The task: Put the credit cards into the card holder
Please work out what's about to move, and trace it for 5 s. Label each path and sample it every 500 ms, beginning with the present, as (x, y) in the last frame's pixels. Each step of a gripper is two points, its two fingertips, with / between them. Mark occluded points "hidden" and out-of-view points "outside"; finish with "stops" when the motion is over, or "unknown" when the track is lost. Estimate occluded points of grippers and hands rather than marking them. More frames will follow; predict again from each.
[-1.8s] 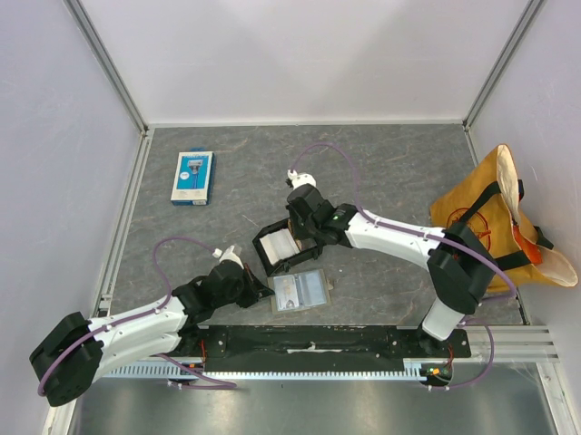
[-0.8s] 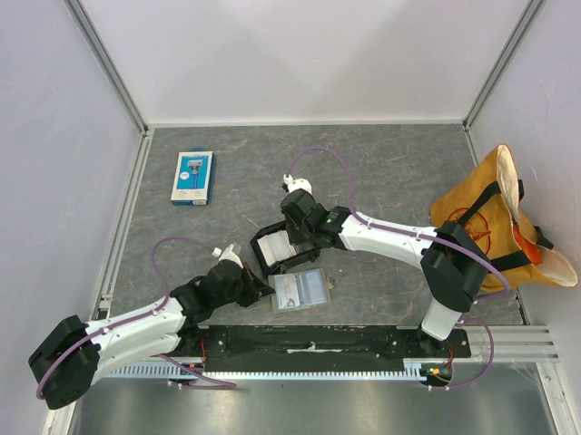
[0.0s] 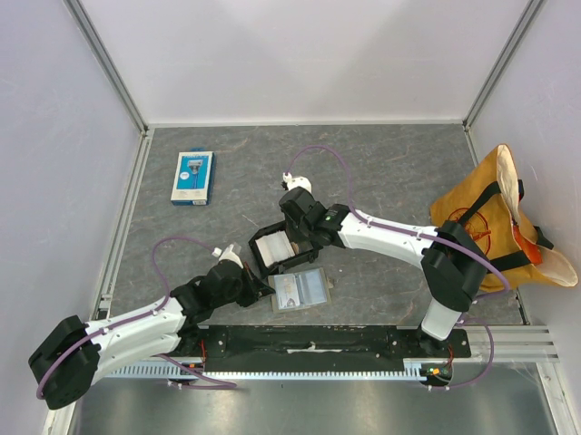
orange credit card: (294, 243) (292, 243) (292, 243) (292, 243) (297, 245) (302, 268) (299, 286) (285, 287) (279, 283) stops
robot's right gripper: (292, 232)/(292, 232) (289, 233)/(289, 233) (286, 234)/(286, 234) (291, 230)/(291, 230) (295, 226)/(295, 226) (311, 229)/(311, 229) (299, 284)/(299, 284) (286, 278)/(286, 278) stops

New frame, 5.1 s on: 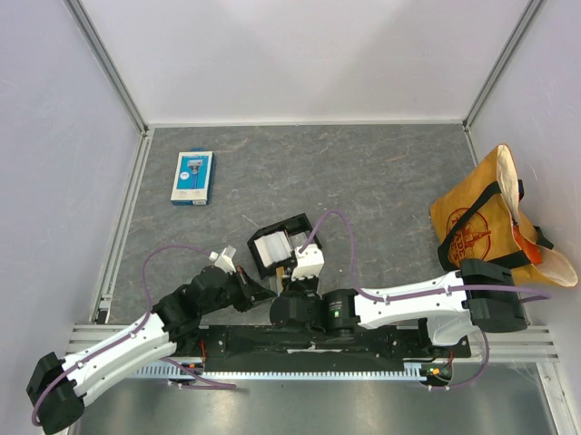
orange credit card: (281, 280) hidden hidden hidden (310, 294) (301, 298) (304, 296) (301, 296) stops
robot's right gripper: (284, 279)/(284, 279) (283, 282)/(283, 282) (279, 288)/(279, 288) (310, 289)/(310, 289) (313, 287)/(313, 287) (303, 292)/(303, 292) stops

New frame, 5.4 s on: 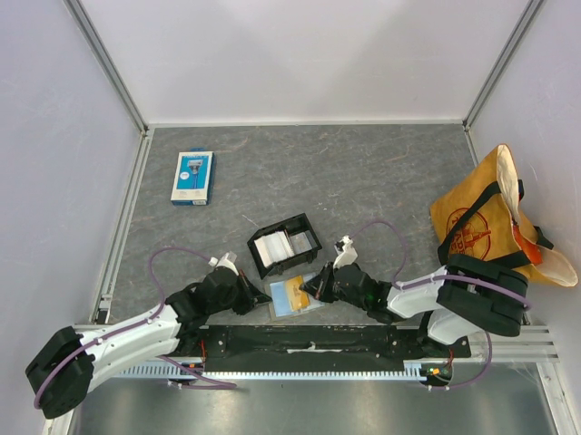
orange credit card: (297, 294) (294, 298) (295, 299) (291, 299) (286, 299) stops
robot's right gripper: (301, 286)/(301, 286) (294, 293)/(294, 293) (296, 295)/(302, 295) (283, 298)/(299, 297) (277, 303)/(292, 300) (277, 296)/(295, 292) (273, 282)/(295, 278) (265, 276)/(287, 273) (270, 265)/(293, 263) (272, 252)/(294, 252) (274, 244)/(295, 245)

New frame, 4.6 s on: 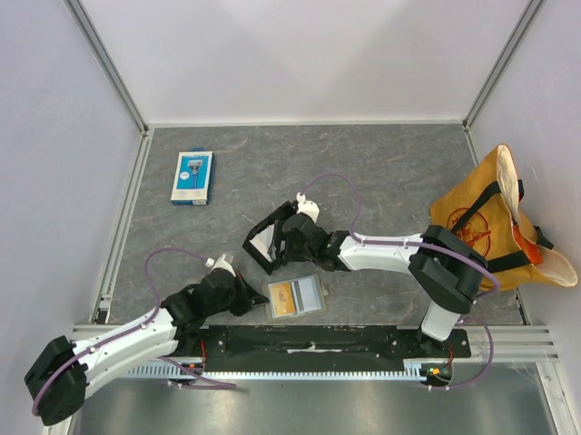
robot's left gripper: (267, 300)/(267, 300) (268, 299)/(268, 299) (267, 299)/(267, 299) (266, 300)/(266, 300) (266, 300)/(266, 300) (266, 300)/(266, 300) (265, 299)/(265, 299) (266, 296)/(266, 296) (266, 296)/(266, 296) (270, 290)/(270, 290) (287, 279)/(287, 279)
robot's right gripper: (272, 250)/(294, 250) (274, 245)/(296, 246) (278, 254)/(298, 251) (268, 277)/(288, 272) (255, 267)/(276, 264) (251, 265)/(272, 260) (282, 262)/(303, 255) (312, 283)/(326, 280) (321, 293)/(325, 291) stops

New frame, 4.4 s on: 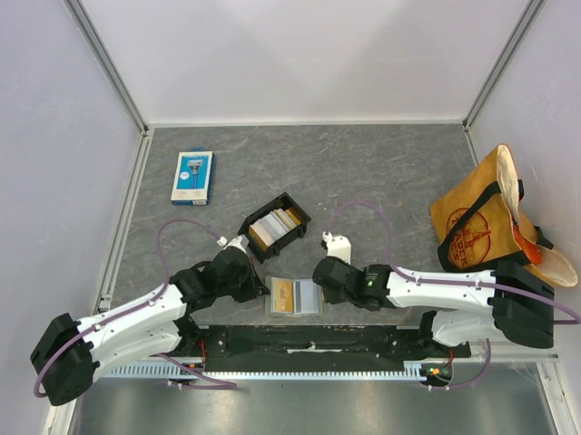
grey folding card holder: (295, 296) (299, 296) (302, 296) (305, 295) (305, 293) (307, 291) (310, 290) stops
robot's left gripper: (269, 292)/(269, 292) (284, 279)/(284, 279) (307, 286)/(310, 286) (307, 289)/(317, 288) (302, 282)/(305, 282) (291, 279)/(291, 279) (295, 280)/(295, 280) (310, 272)/(310, 272) (311, 277)/(311, 277) stops
robot's right gripper: (325, 291)/(325, 291) (324, 293)/(324, 293) (326, 291)/(326, 291) (329, 289)/(329, 289) (332, 290)/(332, 290) (332, 288)/(332, 288) (336, 288)/(336, 288) (335, 289)/(335, 289) (334, 288)/(334, 288) (320, 286)/(320, 286) (312, 287)/(316, 286)

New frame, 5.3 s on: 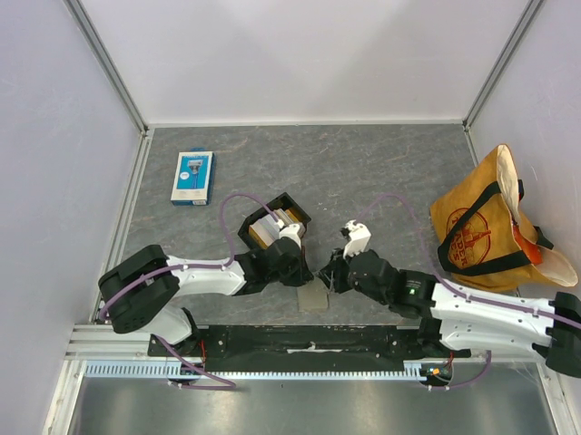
robot's left gripper: (312, 276)/(312, 276) (307, 277)/(307, 277) (304, 291)/(304, 291) (306, 291)/(306, 291) stops
robot's right gripper: (317, 272)/(321, 271) (336, 283)/(336, 283) (332, 285)/(332, 285) (328, 287)/(328, 287) (323, 286)/(323, 286) (321, 284)/(321, 284) (319, 284)/(319, 284) (320, 283)/(320, 283) (317, 284)/(317, 284) (317, 287)/(317, 287) (324, 287)/(324, 287)

